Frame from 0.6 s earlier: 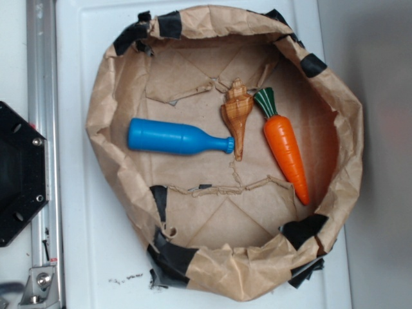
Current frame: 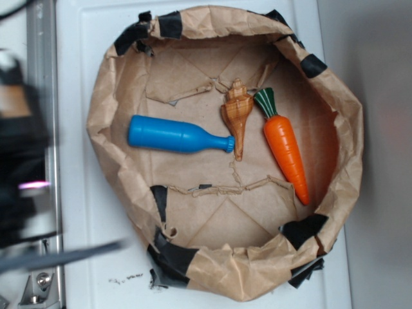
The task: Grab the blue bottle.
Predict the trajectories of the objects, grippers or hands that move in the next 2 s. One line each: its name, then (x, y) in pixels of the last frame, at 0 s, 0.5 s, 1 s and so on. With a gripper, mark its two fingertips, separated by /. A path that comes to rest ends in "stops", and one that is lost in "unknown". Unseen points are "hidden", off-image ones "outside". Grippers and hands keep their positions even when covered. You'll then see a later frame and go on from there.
blue plastic bottle: (175, 136) (175, 136) (176, 142) (193, 140) (236, 134)
robot's right gripper: (41, 115)/(52, 209) (202, 114)/(211, 178) (175, 125)/(176, 170) (203, 131)/(201, 175) (242, 120)/(252, 177)

